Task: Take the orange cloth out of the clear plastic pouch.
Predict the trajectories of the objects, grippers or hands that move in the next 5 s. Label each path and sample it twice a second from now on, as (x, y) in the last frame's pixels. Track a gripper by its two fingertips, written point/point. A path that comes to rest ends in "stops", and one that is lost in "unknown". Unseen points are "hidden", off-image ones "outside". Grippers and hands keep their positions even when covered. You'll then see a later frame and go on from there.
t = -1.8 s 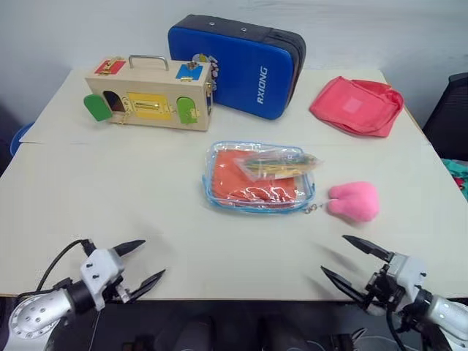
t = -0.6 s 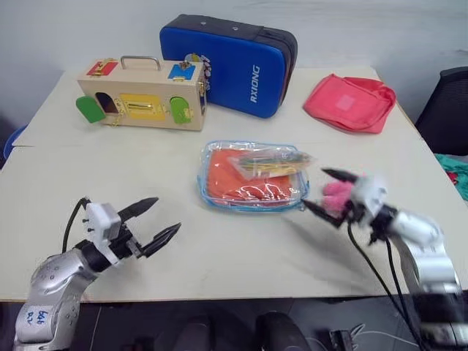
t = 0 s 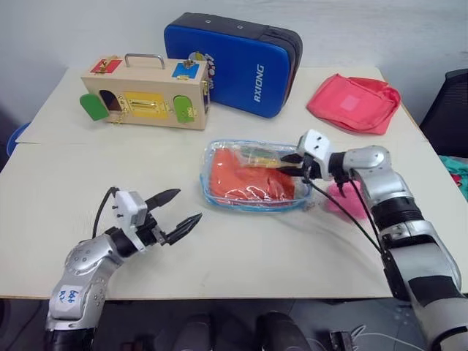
clear plastic bag of colored sticks: (272, 160) (406, 174) (437, 207) (440, 211) stops
pink plush keychain: (350, 200) (361, 203) (349, 197) (356, 200) (355, 200) (350, 198) (354, 201) (343, 210) (337, 215) (336, 215) (329, 217)
left gripper: (181, 189)/(203, 214) (195, 188)/(214, 213) (192, 195)/(206, 224) (171, 204)/(187, 230) (173, 203)/(190, 230) (175, 201)/(194, 227) (186, 201)/(202, 232) (192, 203)/(206, 236) (196, 204)/(210, 238) (198, 202)/(211, 236) (206, 201)/(219, 236)
right gripper: (280, 159)/(276, 169) (420, 178)/(417, 181) (432, 203)/(431, 209) (279, 191)/(269, 224) (249, 204)/(249, 209) (246, 203)/(245, 213) (367, 174)/(352, 205) (353, 206)/(347, 219) (346, 217)/(344, 227) (350, 208)/(343, 227) (346, 214)/(339, 230)

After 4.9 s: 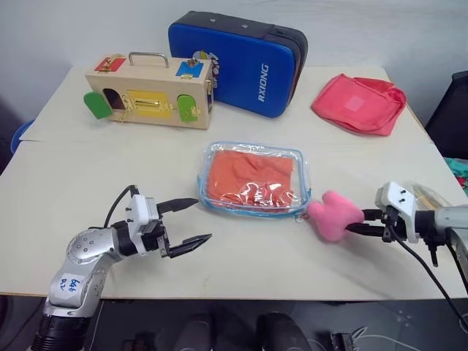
clear pouch with blue trim: (254, 179) (256, 179) (257, 179) (259, 180) (254, 179) (250, 178) (251, 177) (253, 180) (258, 180) (263, 180) (264, 178)
orange cloth: (249, 179) (251, 179) (252, 179) (254, 180) (250, 179) (247, 177) (249, 177) (250, 180) (254, 179) (260, 178) (261, 177)
pink plush keychain: (335, 216) (306, 223) (278, 230) (278, 232) (273, 232) (249, 227) (186, 198) (151, 183) (163, 188) (177, 189) (177, 188)
left gripper: (199, 200)/(212, 234) (236, 206)/(245, 243) (273, 211)/(277, 252) (271, 224)/(276, 242) (262, 228)/(267, 239) (240, 224)/(246, 233) (180, 198)/(184, 203) (153, 183)/(156, 188) (195, 180)/(195, 202) (231, 173)/(228, 205) (230, 174)/(227, 195)
right gripper: (352, 214)/(345, 227) (321, 218)/(314, 242) (290, 223)/(282, 257) (314, 210)/(311, 244) (304, 187)/(303, 207) (297, 193)/(299, 197) (295, 199)/(298, 202) (297, 205)/(296, 213) (306, 215)/(301, 240) (314, 223)/(305, 261) (315, 226)/(304, 263)

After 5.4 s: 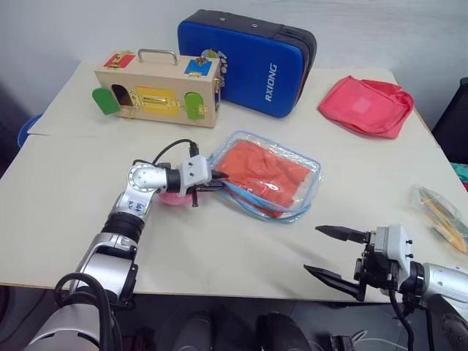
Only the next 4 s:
clear pouch with blue trim: (265, 176) (272, 178) (275, 179) (273, 176) (273, 176) (273, 170) (258, 169) (258, 172) (250, 172)
orange cloth: (262, 175) (267, 177) (270, 177) (267, 175) (268, 175) (265, 207) (317, 204) (380, 183) (361, 198)
left gripper: (229, 175)/(225, 186) (241, 181)/(241, 186) (249, 184)/(250, 190) (250, 186)/(252, 191) (251, 186)/(252, 192) (244, 171)/(245, 175) (232, 177)/(233, 181) (232, 185)/(233, 189) (206, 181)/(216, 205)
right gripper: (315, 228)/(303, 265) (278, 205)/(265, 237) (257, 192)/(244, 215) (252, 193)/(244, 208) (250, 195)/(247, 200) (257, 213)/(254, 217) (333, 195)/(331, 199) (395, 183)/(388, 193) (375, 196)/(360, 230)

